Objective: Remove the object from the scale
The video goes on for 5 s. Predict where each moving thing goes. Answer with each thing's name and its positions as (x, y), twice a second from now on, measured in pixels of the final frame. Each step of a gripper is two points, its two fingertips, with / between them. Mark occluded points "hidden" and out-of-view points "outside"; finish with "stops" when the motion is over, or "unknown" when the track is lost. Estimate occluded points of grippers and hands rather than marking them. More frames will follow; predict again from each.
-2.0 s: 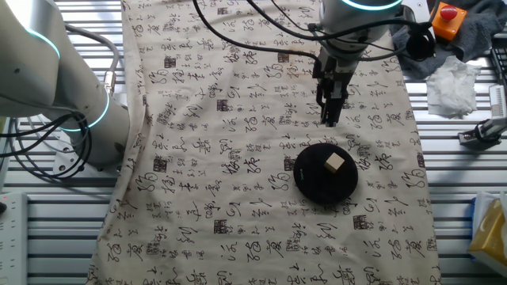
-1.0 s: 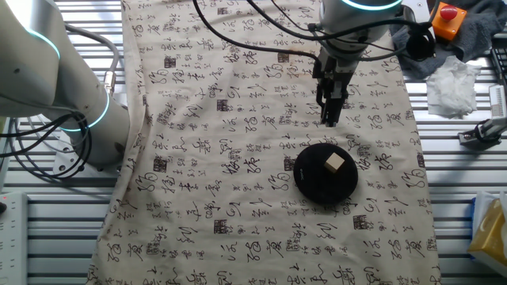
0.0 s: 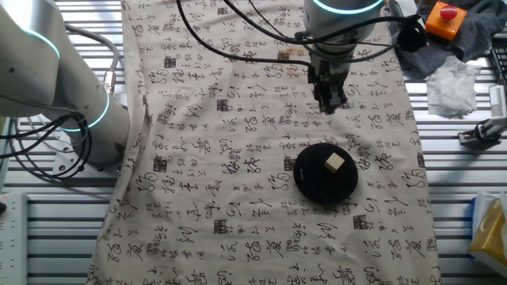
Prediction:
gripper: (318, 91)/(324, 110) (321, 99)/(322, 101) stops

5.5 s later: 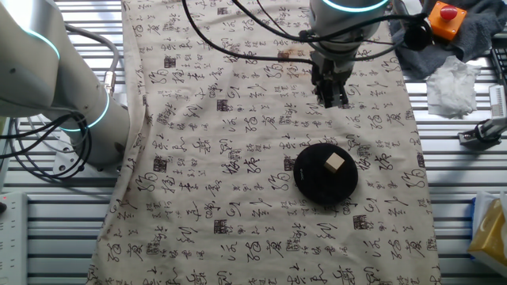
gripper: (322, 101)/(322, 101) (322, 102)/(322, 102) (323, 105)/(323, 105) (322, 109)/(322, 109) (328, 120)/(328, 120) (335, 129)/(335, 129) (343, 138)/(343, 138) (348, 146)/(348, 146) (351, 149)/(351, 149) (353, 149)/(353, 149) (350, 147)/(356, 157)

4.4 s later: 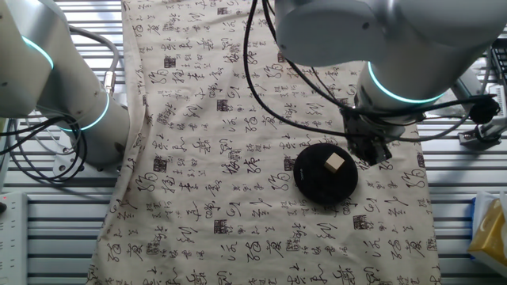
gripper: (353, 149)/(353, 149) (351, 148)/(355, 155) (346, 141)/(360, 164) (344, 138)/(359, 161) (339, 138)/(355, 160) (337, 141)/(354, 161) (333, 143)/(350, 163) (331, 145)/(348, 165) (330, 149)/(346, 169) stops

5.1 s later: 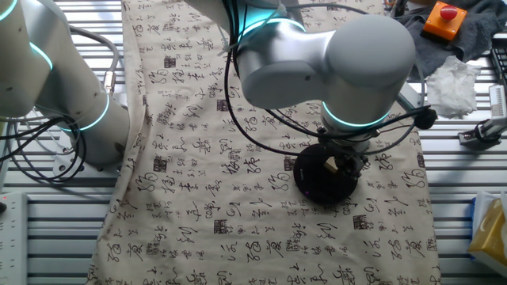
small wooden cube: (334, 163) (334, 164) (334, 165) (337, 164) (343, 158) (346, 135) (345, 108) (341, 99) (339, 95) stops
gripper: (329, 152)/(345, 171) (330, 153)/(344, 170) (333, 158)/(341, 168) (339, 155)/(346, 164) (344, 149)/(351, 159) (348, 129)/(354, 139) (348, 102)/(353, 112) (345, 91)/(349, 100) (342, 86)/(346, 96) stops

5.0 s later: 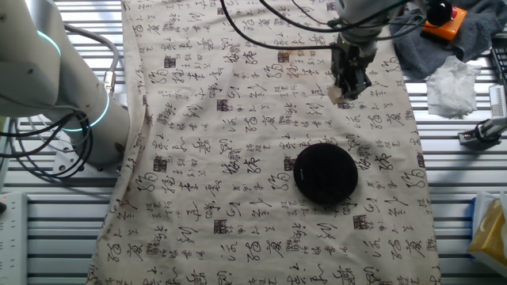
small wooden cube: (336, 95) (336, 95) (336, 95) (337, 95) (336, 95) (336, 95) (336, 91) (329, 75) (319, 59) (313, 42) (309, 32)
gripper: (338, 87)/(343, 97) (338, 87)/(343, 97) (337, 87)/(343, 97) (337, 88)/(344, 97) (337, 88)/(344, 97) (336, 87)/(344, 96) (337, 84)/(344, 93) (327, 67)/(334, 76) (318, 49)/(324, 57) (311, 33)/(315, 42) (309, 27)/(313, 35)

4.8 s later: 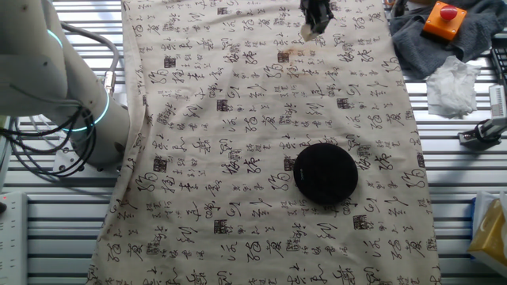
small wooden cube: (309, 32) (308, 34) (307, 35) (306, 37) (305, 40) (306, 41) (307, 41) (308, 43) stops
gripper: (309, 28)/(313, 36) (308, 26)/(311, 34) (307, 30)/(311, 38) (306, 33)/(310, 41) (305, 36)/(309, 44) (305, 37)/(309, 45) (308, 37)/(312, 44) (308, 38)/(312, 46) (308, 39)/(312, 46) (307, 35)/(314, 48) (310, 29)/(318, 42)

